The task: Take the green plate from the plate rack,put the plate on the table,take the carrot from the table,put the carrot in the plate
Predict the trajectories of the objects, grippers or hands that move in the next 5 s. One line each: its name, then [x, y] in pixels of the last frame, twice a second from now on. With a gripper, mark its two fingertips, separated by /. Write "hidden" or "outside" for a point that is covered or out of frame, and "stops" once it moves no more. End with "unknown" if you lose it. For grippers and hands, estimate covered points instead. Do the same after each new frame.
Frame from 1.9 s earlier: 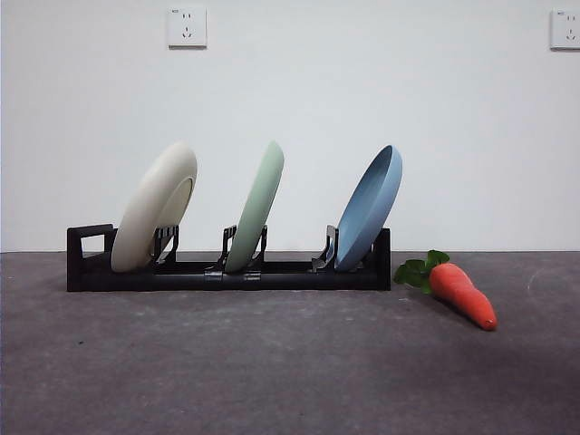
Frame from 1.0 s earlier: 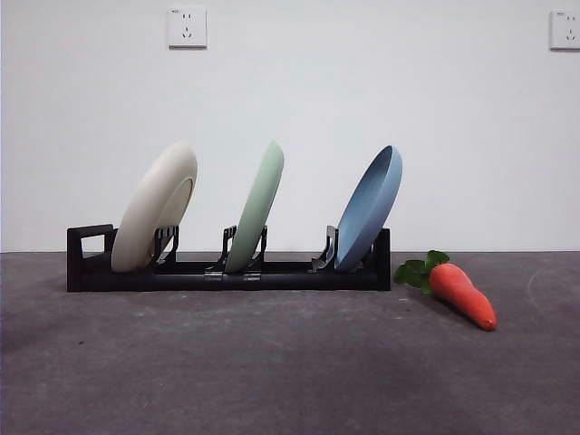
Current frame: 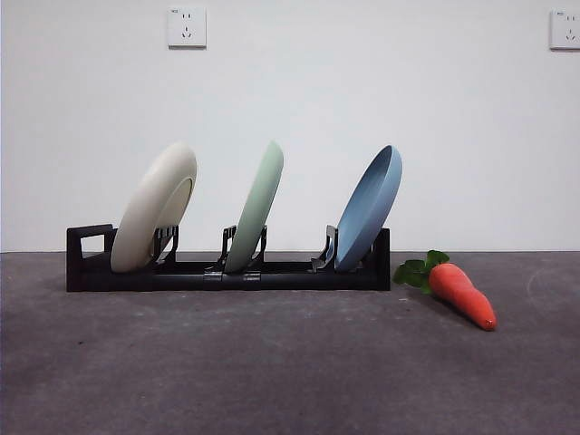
green plate: [255, 207] [255, 207] [255, 207] [255, 207] [255, 207] [260, 192] [246, 73] [237, 91] [266, 277] [269, 321] [269, 321]
left gripper: outside outside [211, 39]/[266, 4] [241, 123]/[293, 102] [264, 166]/[296, 164] [279, 146]/[290, 147] [270, 19]/[277, 19] [278, 59]/[287, 58] [286, 283]/[294, 296] [283, 317]/[297, 352] [315, 60]/[383, 46]

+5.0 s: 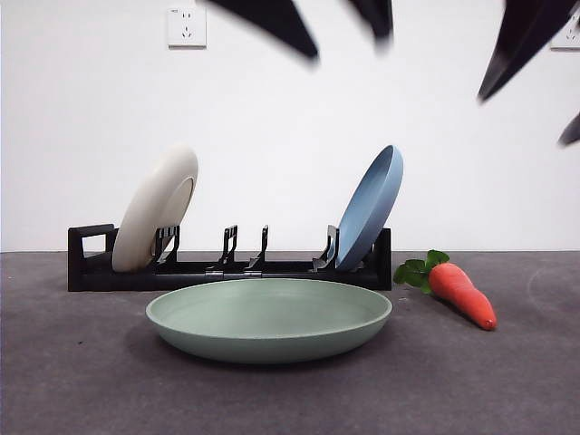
orange carrot with green leaves: [449, 289] [449, 289] [452, 289] [402, 220] [274, 246] [259, 296] [255, 300] stops
right gripper: [480, 100]/[560, 143] [437, 221]/[515, 241] [431, 287]/[482, 288] [389, 226]/[421, 222] [263, 256]/[298, 250] [246, 292]/[293, 295] [296, 110]/[397, 165] outside outside outside outside

